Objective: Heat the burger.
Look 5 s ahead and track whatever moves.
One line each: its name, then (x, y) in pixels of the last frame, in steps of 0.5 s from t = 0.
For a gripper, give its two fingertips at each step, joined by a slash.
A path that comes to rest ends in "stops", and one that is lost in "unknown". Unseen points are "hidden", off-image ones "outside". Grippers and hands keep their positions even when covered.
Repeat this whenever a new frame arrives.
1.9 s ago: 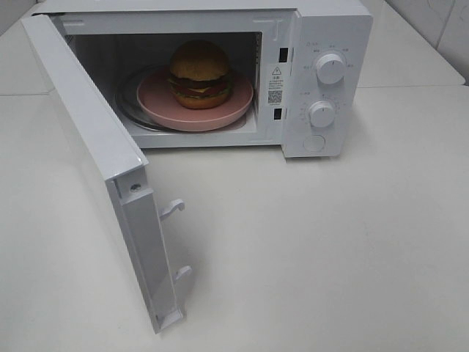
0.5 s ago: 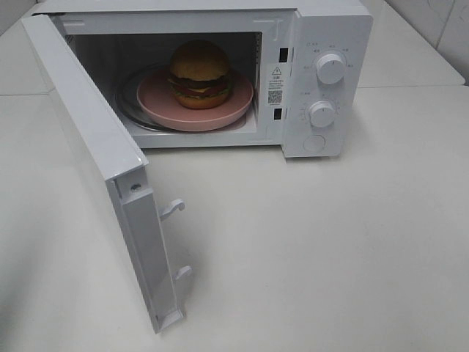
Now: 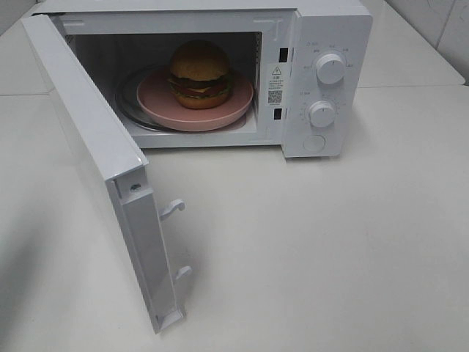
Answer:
white microwave door: (101, 161) (125, 148) (149, 135) (171, 89) stops
left gripper: outside outside (78, 88)/(83, 90) (131, 73)/(137, 76) (206, 81)/(212, 84) (239, 65)/(245, 68) (196, 85)/(221, 88) (119, 62)/(128, 59) outside outside outside

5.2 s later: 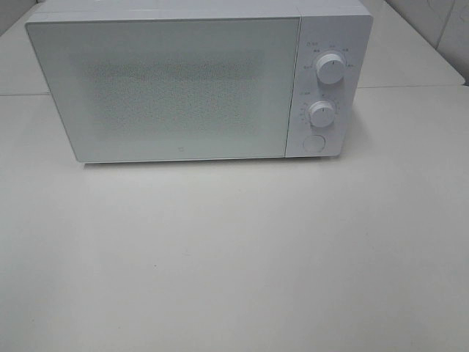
right gripper: outside outside outside outside outside (426, 63)/(463, 62) (373, 78)/(413, 77) (329, 92)/(370, 92) (318, 102)/(359, 102) (306, 113)/(349, 112) (300, 116)/(343, 114)

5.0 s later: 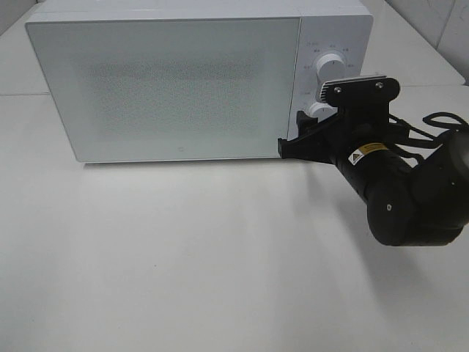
right gripper: (300, 116)/(343, 114) (300, 116)/(343, 113) (300, 116)/(342, 112) (299, 117)/(341, 113) (299, 118)/(340, 114) (304, 117)/(337, 114) (309, 115)/(334, 114) (311, 110)/(331, 120) (318, 104)/(325, 127) (321, 103)/(321, 130) (309, 111)/(320, 141)

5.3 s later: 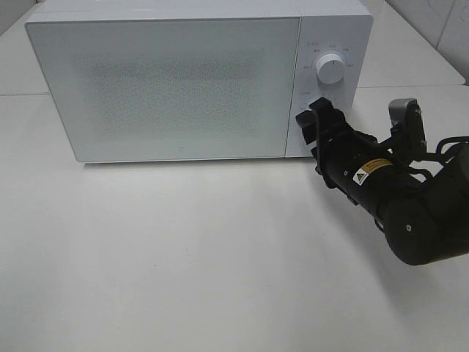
right gripper: (301, 117)/(320, 148) (273, 132)/(311, 139) (281, 145)/(315, 142) (323, 152)/(356, 152) (391, 152)/(440, 151) outside outside outside outside outside outside

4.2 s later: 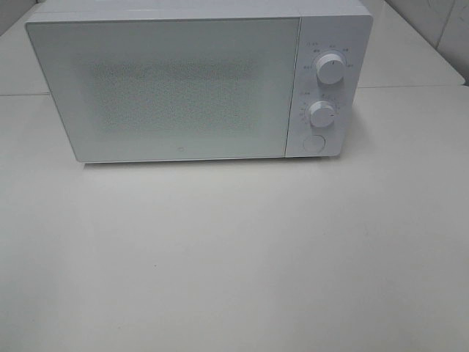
right gripper: outside outside outside outside outside (404, 94)/(432, 95) (346, 121)/(360, 123) (319, 147)/(324, 150) (318, 153)/(321, 156) (317, 150)/(320, 154) (317, 148)/(319, 153)

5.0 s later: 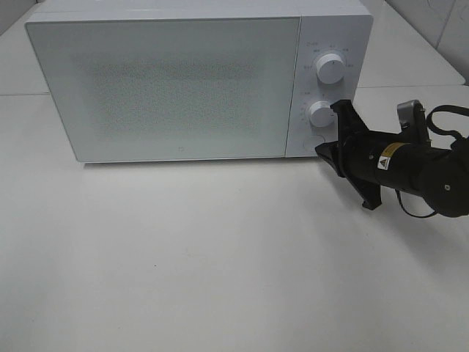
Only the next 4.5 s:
white microwave door: (171, 89) (171, 89) (171, 89) (171, 89) (171, 89) (170, 93) (165, 113) (141, 142) (118, 155) (96, 167)
right gripper: (317, 148)/(319, 153) (312, 145)/(314, 150) (307, 143)/(309, 147) stops

